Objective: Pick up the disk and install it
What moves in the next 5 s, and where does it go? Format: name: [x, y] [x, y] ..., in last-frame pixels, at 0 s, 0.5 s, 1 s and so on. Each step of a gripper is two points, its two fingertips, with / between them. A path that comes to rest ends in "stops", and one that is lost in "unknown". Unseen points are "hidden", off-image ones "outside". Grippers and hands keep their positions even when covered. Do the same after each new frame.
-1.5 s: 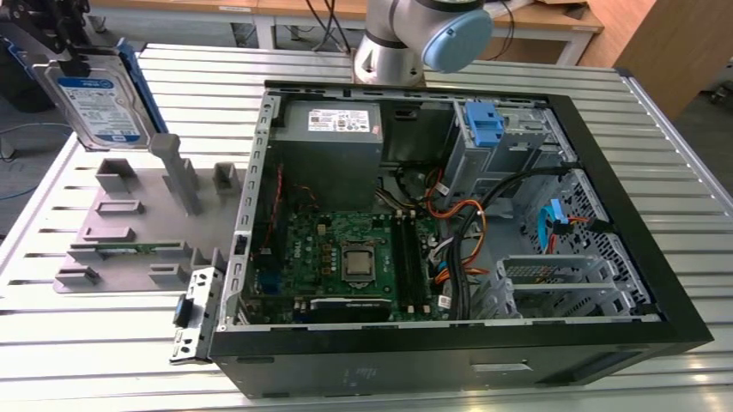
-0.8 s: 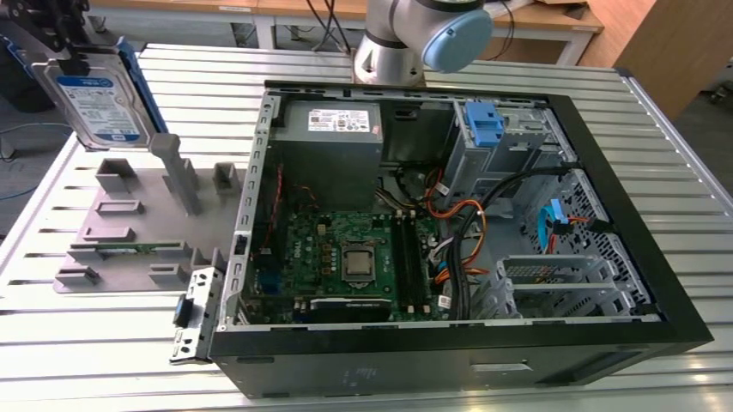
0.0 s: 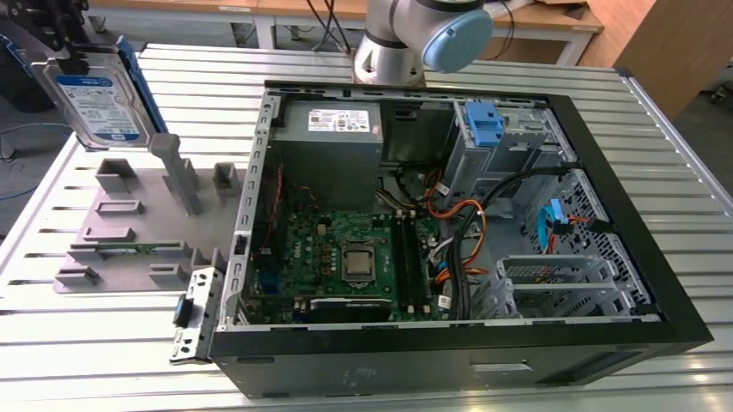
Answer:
hard disk in blue caddy: [99, 96] [98, 95] [97, 94] [97, 93] [96, 93] [96, 92] [95, 91] [93, 87] [91, 82] [88, 77] [86, 72]
gripper: [89, 59]/[81, 73] [89, 59]/[81, 73] [89, 58]/[80, 71] [88, 57]/[79, 70] [88, 56]/[79, 69] [87, 56]/[78, 69] [87, 54]/[78, 68] [84, 49]/[74, 62] [81, 43]/[71, 57] [78, 38]/[68, 52] [75, 33]/[65, 46]

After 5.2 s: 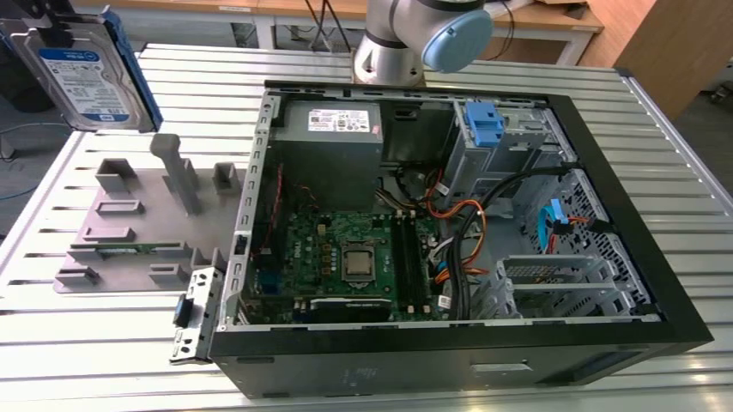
hard disk in blue caddy: [85, 71] [83, 67] [81, 64] [79, 62] [77, 59] [76, 57] [74, 53] [72, 50] [71, 48] [68, 44] [66, 42]
gripper: [74, 31]/[64, 45] [71, 26]/[61, 40] [69, 22]/[58, 35] [66, 18]/[56, 31] [65, 16]/[55, 29] [65, 14]/[54, 28] [63, 12]/[52, 25] [61, 8]/[50, 21] [59, 4]/[48, 17] outside/[45, 12] outside/[43, 10]

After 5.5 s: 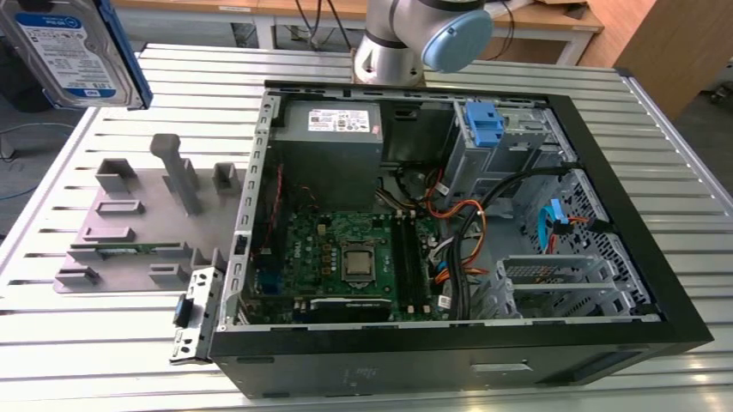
hard disk in blue caddy: [66, 41] [64, 38] [62, 36] [61, 34] [60, 31] [58, 28] [56, 24] [54, 20] [53, 18] stops
gripper: outside/[43, 9] outside/[41, 6] outside/[38, 2] outside/[38, 0] outside outside outside outside outside stops

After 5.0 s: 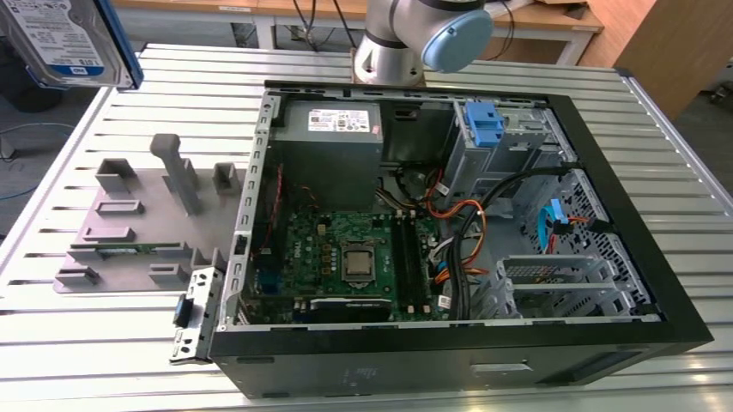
hard disk in blue caddy: [52, 15] [51, 13] [50, 12] [50, 10] [54, 10] [58, 10] [62, 10] [65, 10] [66, 10] [70, 10] [73, 11]

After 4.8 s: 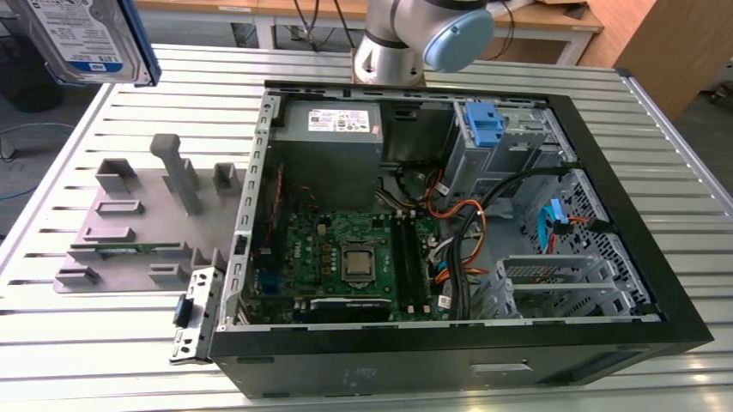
hard disk in blue caddy: [72, 10] [75, 11] [78, 11] [84, 11] [89, 11] [96, 12] [104, 12] [111, 12] [118, 13] [127, 13] [135, 13]

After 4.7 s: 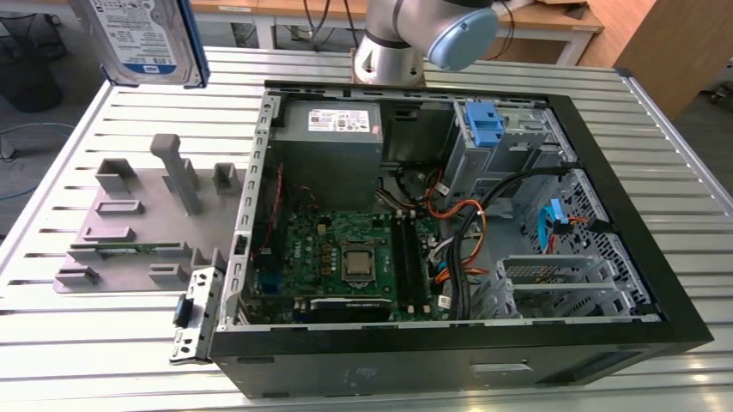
hard disk in blue caddy: [131, 13] [138, 13] [143, 14] [147, 14] [150, 14] [153, 14] [155, 14] [158, 14] [160, 14] stops

